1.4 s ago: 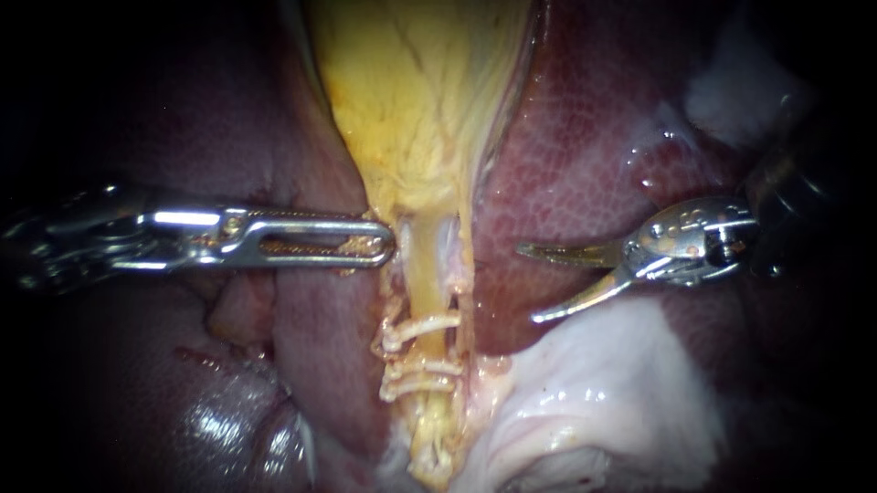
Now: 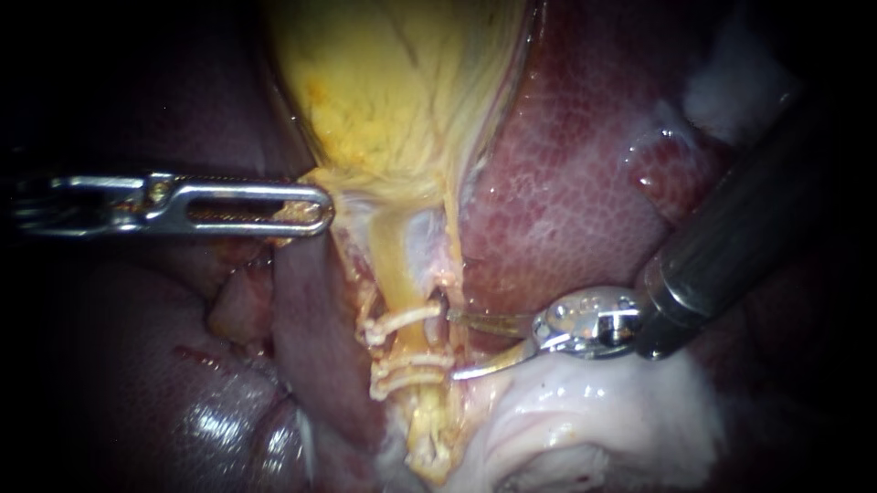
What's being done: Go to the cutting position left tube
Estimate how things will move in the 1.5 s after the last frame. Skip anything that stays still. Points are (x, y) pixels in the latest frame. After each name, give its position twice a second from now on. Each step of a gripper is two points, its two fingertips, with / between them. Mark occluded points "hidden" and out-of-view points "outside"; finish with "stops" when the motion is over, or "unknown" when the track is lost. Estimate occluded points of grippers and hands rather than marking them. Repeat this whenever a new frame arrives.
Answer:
right gripper: (448, 315)/(452, 377) (425, 319)/(419, 373) (399, 334)/(385, 381) (384, 344)/(366, 388)

